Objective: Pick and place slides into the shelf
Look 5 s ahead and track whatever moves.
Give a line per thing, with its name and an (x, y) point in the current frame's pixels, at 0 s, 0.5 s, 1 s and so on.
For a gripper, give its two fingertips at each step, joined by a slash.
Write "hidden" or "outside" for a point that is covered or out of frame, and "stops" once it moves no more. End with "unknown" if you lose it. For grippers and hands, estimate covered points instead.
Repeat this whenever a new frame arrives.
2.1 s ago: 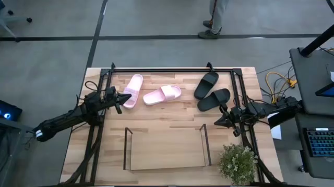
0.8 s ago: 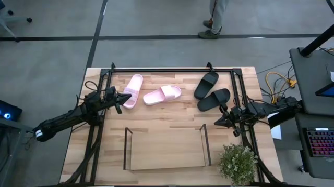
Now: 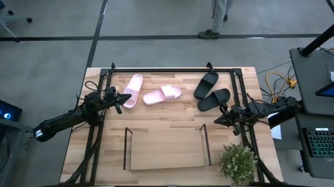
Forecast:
robot's left gripper: (132, 96)/(132, 96) (132, 96)/(132, 96) (133, 103)/(133, 103) (134, 95)/(134, 95) (140, 87)/(139, 89) stops
robot's right gripper: (214, 122)/(214, 122) (213, 114)/(213, 114) (216, 101)/(216, 101) (212, 95)/(212, 95) (207, 97)/(209, 92) (207, 97)/(211, 93) (213, 97)/(216, 94) (211, 99)/(217, 95) (211, 98)/(217, 93) (213, 100)/(218, 95) (215, 101)/(221, 96)

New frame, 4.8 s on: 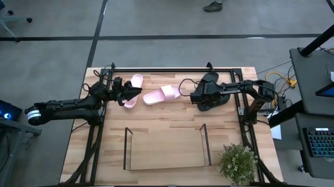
black slide sandal: (214, 100) (214, 100) (215, 101) (216, 101) (215, 99) (214, 95) (208, 90) (197, 91) (191, 102) (188, 116) (183, 125)
robot's right gripper: (214, 100)/(220, 95) (217, 100)/(222, 95) (219, 99)/(222, 97) (221, 98)/(221, 98) (220, 95)/(220, 95) (219, 91)/(219, 91) (214, 84)/(214, 84) (205, 84)/(205, 84) (195, 94)/(195, 94) (194, 108)/(194, 108) (190, 117)/(190, 117)

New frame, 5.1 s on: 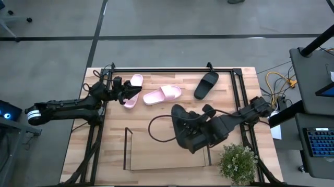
black slide sandal: (182, 127) (172, 140) (175, 144) (181, 149) (185, 151) (188, 152) (190, 150) (191, 148) stops
robot's right gripper: (189, 119)/(189, 119) (178, 130)/(178, 130) (180, 135)/(180, 135) (185, 138)/(185, 138) (189, 141)/(189, 141) (192, 142)/(192, 142) (194, 140)/(194, 140) (196, 141)/(196, 141) (199, 145)/(199, 144) (200, 150)/(202, 143) (189, 140)/(191, 134)

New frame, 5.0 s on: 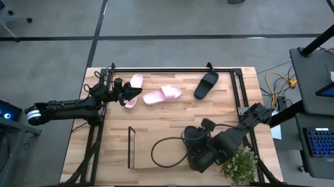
robot's right gripper: (189, 140)/(191, 134) (189, 115)/(193, 109) (193, 108)/(194, 103) (201, 91)/(204, 86) (207, 81)/(214, 74) (204, 82)/(210, 76) (201, 85)/(206, 79) (204, 88)/(207, 81) (207, 91)/(211, 83) (206, 91)/(209, 82) (209, 90)/(213, 82)

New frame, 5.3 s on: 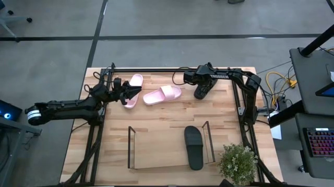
black slide sandal: (206, 85) (206, 85) (206, 85) (206, 85) (207, 85) (207, 84) (202, 88) (191, 101) (180, 116) (175, 132) (173, 142)
robot's right gripper: (207, 88)/(211, 81) (209, 87)/(213, 82) (208, 84)/(211, 81) (209, 82)/(210, 81) (211, 82)/(211, 82) (210, 79)/(210, 79) (209, 79)/(209, 79) (198, 90)/(198, 90) (186, 107)/(186, 107) (179, 125)/(179, 125) (177, 133)/(177, 133)

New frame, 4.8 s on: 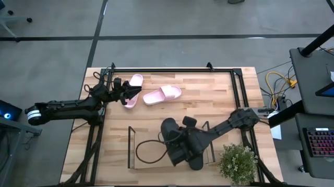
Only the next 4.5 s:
black slide sandal: (194, 148) (194, 148) (194, 146) (194, 145) (194, 144) (194, 142) (194, 141) (195, 141) stops
black slide sandal: (173, 139) (174, 147) (175, 148) (176, 149) (176, 151) (176, 148) (176, 145) (176, 143) stops
wooden shelf with black metal frame: (171, 147) (171, 147) (171, 146) (171, 145) (171, 143) (171, 142) (171, 141) (171, 141) stops
robot's right gripper: (177, 129)/(177, 129) (178, 138)/(178, 138) (179, 140)/(179, 140) (180, 142)/(180, 142) (180, 142)/(180, 142) (179, 140)/(179, 140) (177, 137)/(177, 137) (181, 134)/(181, 134) stops

